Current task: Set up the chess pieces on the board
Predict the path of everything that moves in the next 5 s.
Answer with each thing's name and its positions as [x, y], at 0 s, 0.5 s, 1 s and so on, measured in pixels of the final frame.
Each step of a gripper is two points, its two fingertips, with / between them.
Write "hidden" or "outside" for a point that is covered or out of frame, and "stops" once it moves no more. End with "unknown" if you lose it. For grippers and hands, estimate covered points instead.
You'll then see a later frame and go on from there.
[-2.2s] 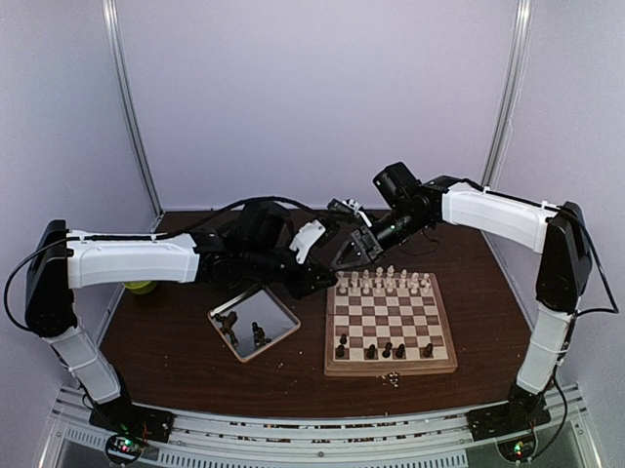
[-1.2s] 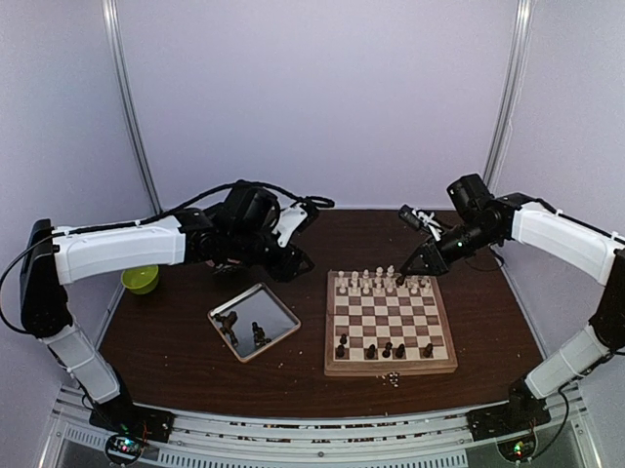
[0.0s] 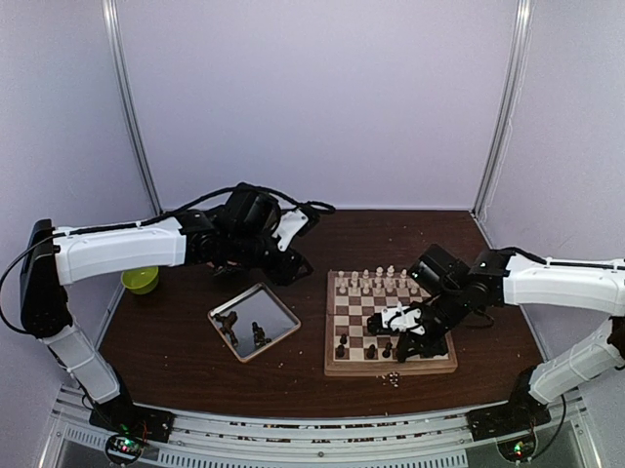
black chess piece: [401, 355] [398, 349] [397, 350] [398, 351] [400, 345] [400, 341] [401, 341] [406, 340] [410, 345] stops
robot's left gripper: [299, 259]/[311, 271] [297, 263]/[310, 275] [299, 262]/[311, 274] [299, 262]/[311, 274] [299, 263]/[311, 275] [297, 269]/[309, 281] [298, 270]/[310, 282] [298, 270]/[310, 282] [299, 272]/[310, 284] [299, 272]/[310, 284] [294, 277]/[306, 289]
robot's right gripper: [399, 356]/[398, 350] [397, 351]/[397, 345] [396, 350]/[396, 343] [398, 357]/[397, 342] [402, 338]/[403, 321] [398, 342]/[399, 329] [400, 340]/[401, 332] [405, 332]/[406, 328] [412, 347]/[412, 343] [412, 352]/[413, 342] [414, 303]/[418, 291]

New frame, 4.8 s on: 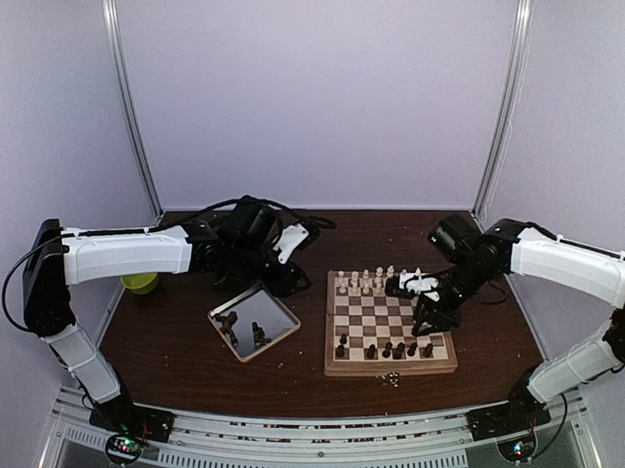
black pawn: [255, 328] [255, 328] [255, 328] [255, 328] [256, 325] [273, 307] [338, 297] [352, 324] [356, 337] stops
robot's left gripper: [298, 273]/[310, 285] [272, 287]/[284, 299] [246, 310]/[257, 319] [249, 319]/[258, 326] [252, 322]/[256, 325] [273, 298]/[276, 300] [343, 292]/[345, 297] [363, 320]/[363, 327] [358, 333]/[358, 340] stops
robot's right gripper: [414, 334]/[415, 320] [412, 297]/[418, 287] [412, 298]/[418, 287] [412, 298]/[418, 287] [412, 298]/[418, 287] [413, 298]/[418, 287] [419, 293]/[426, 282] [429, 281]/[438, 271] stops

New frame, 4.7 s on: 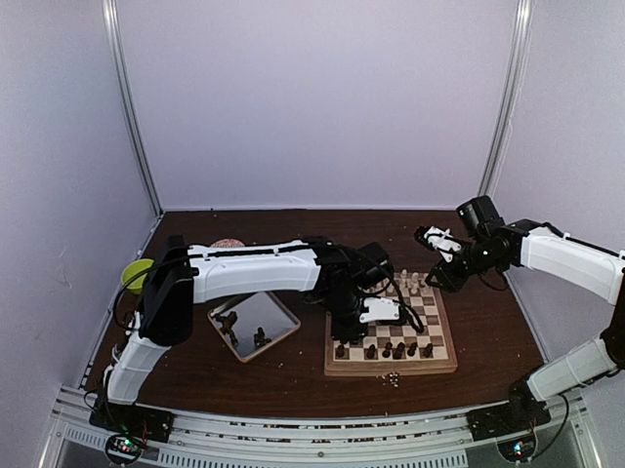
black pawn: [261, 333] [261, 333] [261, 333] [261, 333] [261, 333] [261, 333] [271, 325] [307, 320] [351, 322] [359, 327] [367, 337]
robot's left gripper: [358, 335]/[358, 342] [359, 336]/[359, 344] [355, 323]/[356, 336] [262, 299]/[267, 308] [263, 323]/[268, 330] [259, 327]/[263, 334] [262, 328]/[264, 331] [303, 297]/[306, 301] [350, 322]/[351, 327] [357, 320]/[358, 326] [371, 333]/[372, 339]

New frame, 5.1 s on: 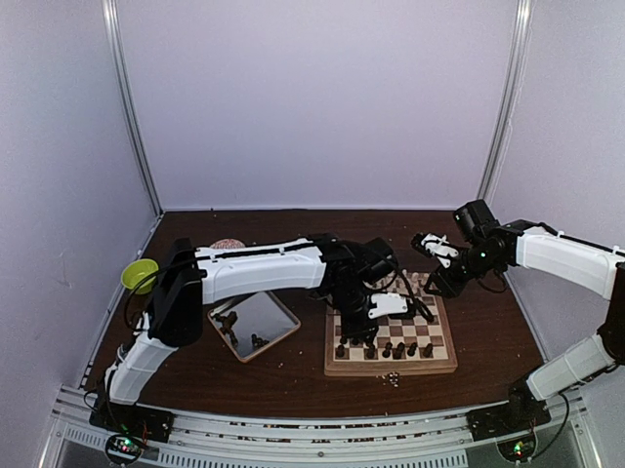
black pawn: [263, 342] [263, 342] [263, 342] [263, 342] [263, 342] [263, 342] [263, 342] [262, 342] [266, 335] [276, 318] [301, 290]
black pawn: [255, 339] [255, 339] [255, 339] [255, 339] [255, 339] [255, 339] [255, 339] [255, 339] [259, 331] [269, 314] hidden
robot's left gripper: [370, 336]/[370, 342] [371, 333]/[372, 341] [335, 276]/[338, 286] [246, 306]/[252, 316] [222, 309]/[230, 314] [254, 322]/[261, 329] [251, 327]/[257, 335] [252, 333]/[255, 337] [256, 328]/[258, 331] [263, 313]/[265, 315] [293, 282]/[296, 283]
robot's right gripper: [426, 290]/[434, 280] [426, 290]/[434, 280] [425, 290]/[433, 281] [422, 292]/[430, 282] [422, 293]/[429, 283] [422, 294]/[429, 284] [422, 295]/[429, 285] [422, 295]/[429, 285] [422, 296]/[429, 286] [414, 285]/[421, 276] [370, 258]/[377, 254]

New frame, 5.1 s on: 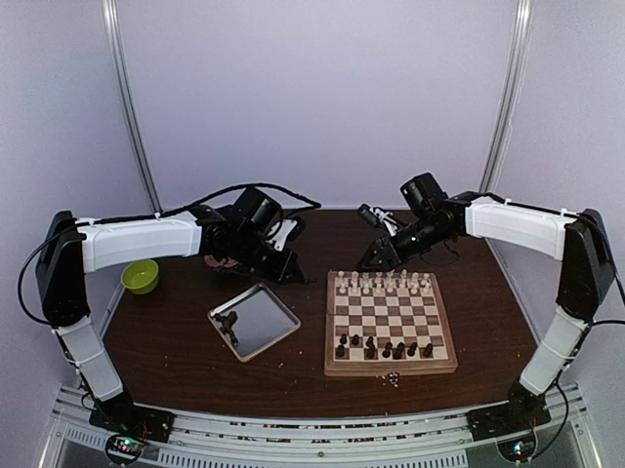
black pawn: [310, 281] [313, 279] [314, 278] [344, 284] [382, 291] [389, 313] [387, 334] [386, 338] stops
robot's left gripper: [298, 278]/[301, 279] [305, 276]/[307, 277] [305, 275]/[307, 276] [304, 276]/[307, 277] [303, 278]/[306, 279] [306, 283]/[308, 284] [305, 283]/[308, 284] [303, 284]/[306, 285] [303, 284]/[306, 285] [315, 277]/[318, 278] [370, 300]/[372, 303]
robot's right gripper: [358, 269]/[365, 266] [322, 272]/[330, 270] [316, 276]/[322, 275] [318, 279]/[319, 279] [383, 283]/[385, 282] [389, 314]/[389, 311] [388, 337]/[388, 333] [385, 340]/[386, 335] [385, 343]/[385, 337] [388, 332]/[389, 320] [425, 293]/[432, 285]

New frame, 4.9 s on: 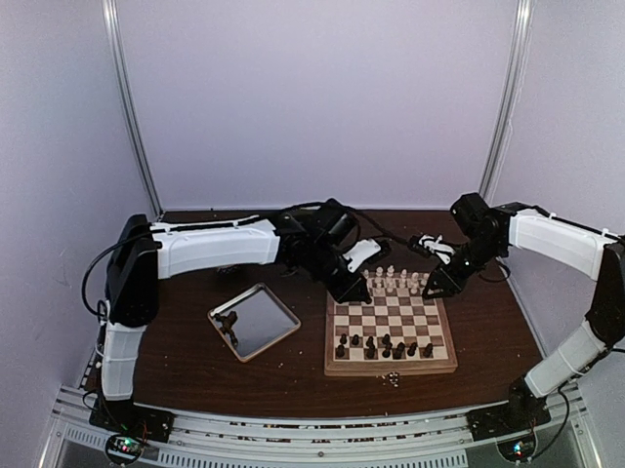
black pawn: hidden [379, 316] [376, 320] [376, 320] [376, 320] [376, 320] [380, 320] [404, 321] [400, 333] [400, 337] [400, 339]
robot's left gripper: [364, 296]/[367, 299] [379, 313]/[381, 317] [372, 309]/[377, 319] [287, 220]/[299, 233] [272, 225]/[285, 237] [275, 226]/[288, 238] stops
robot's right gripper: [424, 296]/[429, 288] [426, 288]/[432, 280] [426, 288]/[432, 279] [394, 305]/[398, 292] [377, 324]/[380, 310] [374, 322]/[376, 313] [376, 319]/[377, 315] [403, 321]/[404, 318] [398, 333]/[399, 330] [399, 340]/[400, 337] [398, 343]/[399, 336]

